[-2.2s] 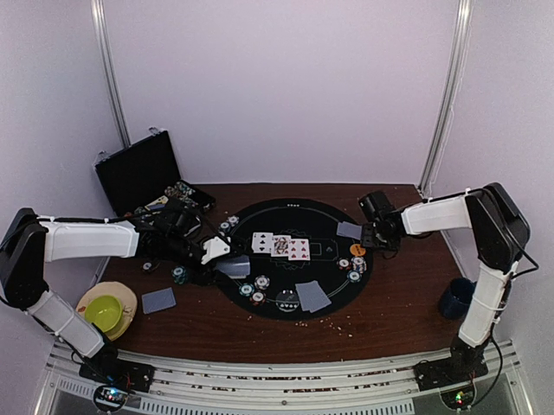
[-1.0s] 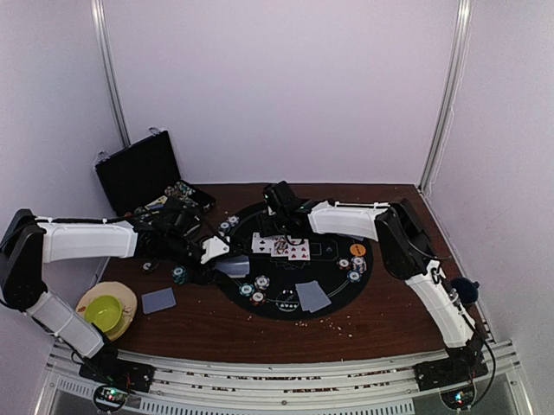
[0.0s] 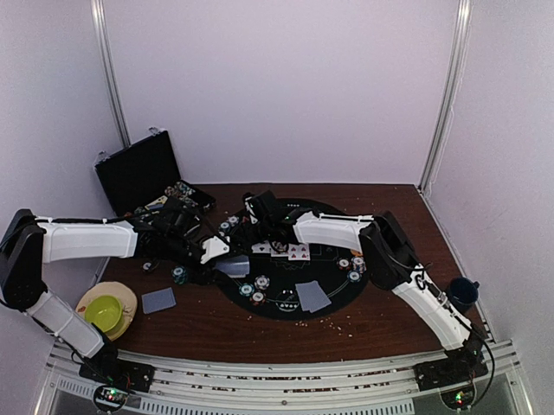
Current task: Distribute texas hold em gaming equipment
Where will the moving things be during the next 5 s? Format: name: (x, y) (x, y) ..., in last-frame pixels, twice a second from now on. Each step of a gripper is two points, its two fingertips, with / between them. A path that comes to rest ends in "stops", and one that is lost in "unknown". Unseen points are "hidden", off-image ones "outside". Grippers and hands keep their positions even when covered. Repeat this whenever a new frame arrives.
blue-backed playing card: (233, 265) (233, 265) (233, 265) (233, 265) (233, 265) (233, 265) (233, 265) (233, 265) (233, 265) (236, 267) (245, 269)
right gripper: (240, 239)/(249, 242) (237, 237)/(249, 242) (236, 236)/(249, 242) (242, 226)/(254, 234) (259, 206)/(268, 218) (263, 226)/(272, 238) (239, 254)/(250, 269) (230, 251)/(239, 263) (234, 256)/(239, 263) (245, 259)/(248, 263) (256, 259)/(258, 262)

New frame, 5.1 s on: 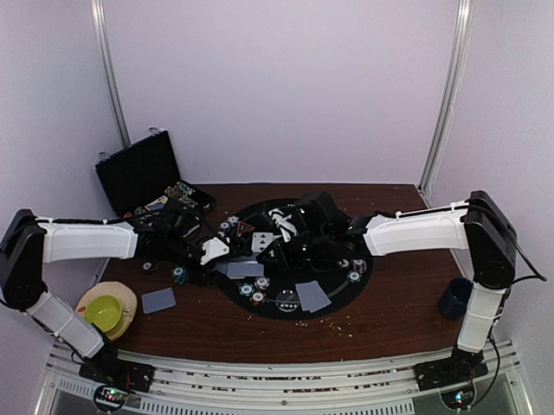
blue-backed playing card: (246, 269) (275, 249) (300, 233) (309, 234) (314, 237) (310, 241) (304, 243) hidden hidden hidden hidden
right gripper: (257, 259)/(260, 262) (285, 245)/(287, 249) (307, 234)/(309, 239) (308, 239)/(311, 244) (308, 245)/(311, 249) (306, 249)/(309, 253) (305, 252)/(308, 256) (300, 252)/(304, 256) (295, 251)/(301, 254) (291, 249)/(297, 253) (290, 249)/(297, 252)

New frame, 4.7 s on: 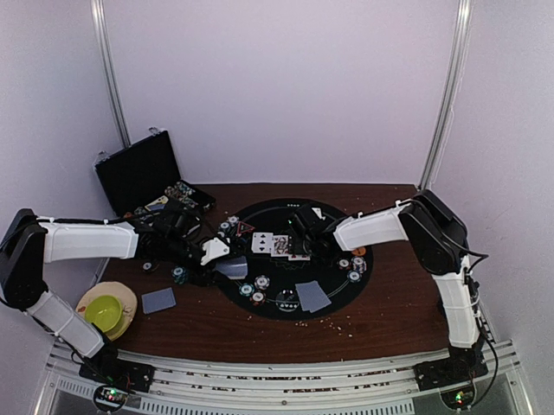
right gripper: (290, 249)/(297, 252) (290, 249)/(297, 252) (290, 249)/(297, 252) (292, 250)/(299, 254) (295, 252)/(302, 255) (297, 254)/(304, 258) (295, 258)/(302, 261) (297, 257)/(304, 260) (288, 257)/(296, 262) (262, 257)/(273, 268) (237, 259)/(251, 275)

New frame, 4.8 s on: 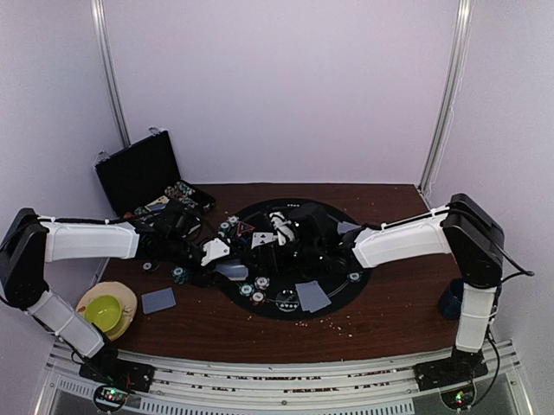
blue-backed playing card: (231, 266) (231, 266) (232, 267) (237, 269) (238, 269) (238, 269) (238, 269) (241, 270) (245, 270) (280, 250) (321, 236)
right gripper: (244, 257)/(257, 272) (228, 262)/(243, 278) (232, 262)/(243, 274) (238, 265)/(241, 270) (240, 265)/(242, 269) (244, 265)/(247, 269) (245, 262)/(247, 266) (248, 260)/(251, 263) (255, 257)/(258, 261) (290, 241)/(292, 245) (328, 234)/(330, 238)

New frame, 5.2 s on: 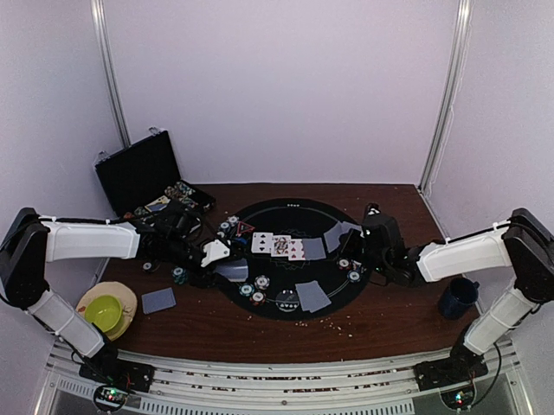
blue-backed playing card: (336, 237) (334, 239) (331, 241) (329, 243) (327, 246) (325, 249) hidden hidden hidden hidden hidden
right gripper: (340, 237)/(343, 241) (335, 242)/(338, 246) (330, 247)/(333, 251) (326, 251)/(330, 255) (327, 252)/(330, 256) (327, 253)/(331, 257) (316, 253)/(321, 257) (304, 253)/(311, 257) (301, 255)/(308, 258) (304, 257)/(311, 260) (305, 257)/(313, 260)

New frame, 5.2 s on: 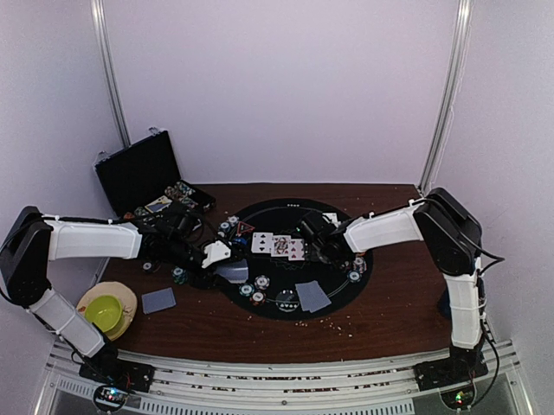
blue-backed card deck: (231, 271) (231, 271) (231, 271) (245, 250) (262, 227) (276, 209) (283, 209) (289, 211) stops
left gripper: (242, 256)/(232, 285) (242, 256)/(232, 285) (242, 256)/(232, 285) (259, 236)/(244, 265) (278, 213)/(258, 240) (294, 196)/(270, 221) (301, 200)/(276, 221) (305, 203)/(281, 222) (308, 204)/(281, 224) stops
right gripper: (306, 257)/(313, 260) (310, 256)/(318, 259) (306, 252)/(319, 255) (319, 250)/(331, 254) (334, 251)/(345, 256) (346, 253)/(356, 259) stops

